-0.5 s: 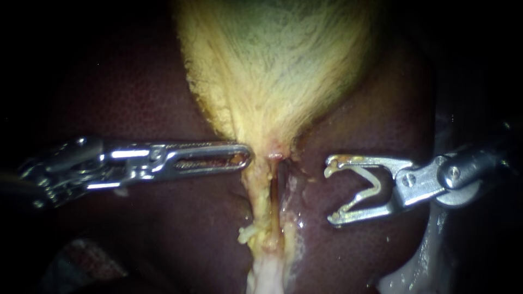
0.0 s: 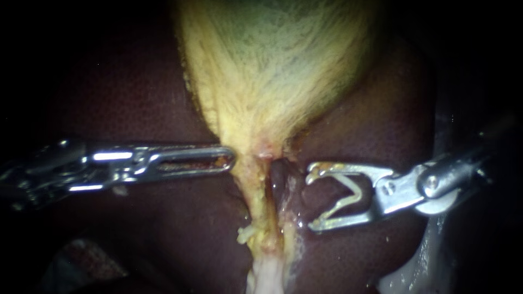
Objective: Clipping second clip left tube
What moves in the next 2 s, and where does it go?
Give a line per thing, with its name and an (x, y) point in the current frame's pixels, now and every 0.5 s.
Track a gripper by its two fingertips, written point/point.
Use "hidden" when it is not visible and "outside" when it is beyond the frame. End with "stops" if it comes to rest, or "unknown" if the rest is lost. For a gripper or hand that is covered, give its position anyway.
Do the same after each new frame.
white surgical clip: (336, 195) (270, 216) (270, 211) (256, 216) (245, 230)
yellowish duct tube: (257, 204) (243, 202) (239, 202) stops
left gripper: (235, 155)/(234, 161) (208, 154)/(206, 160) (204, 157)/(203, 162) (207, 160)/(206, 164) (213, 161)/(211, 166)
right gripper: (309, 169)/(310, 226) (244, 194)/(245, 246) (249, 189)/(250, 238) (240, 196)/(235, 242) (225, 213)/(225, 254)

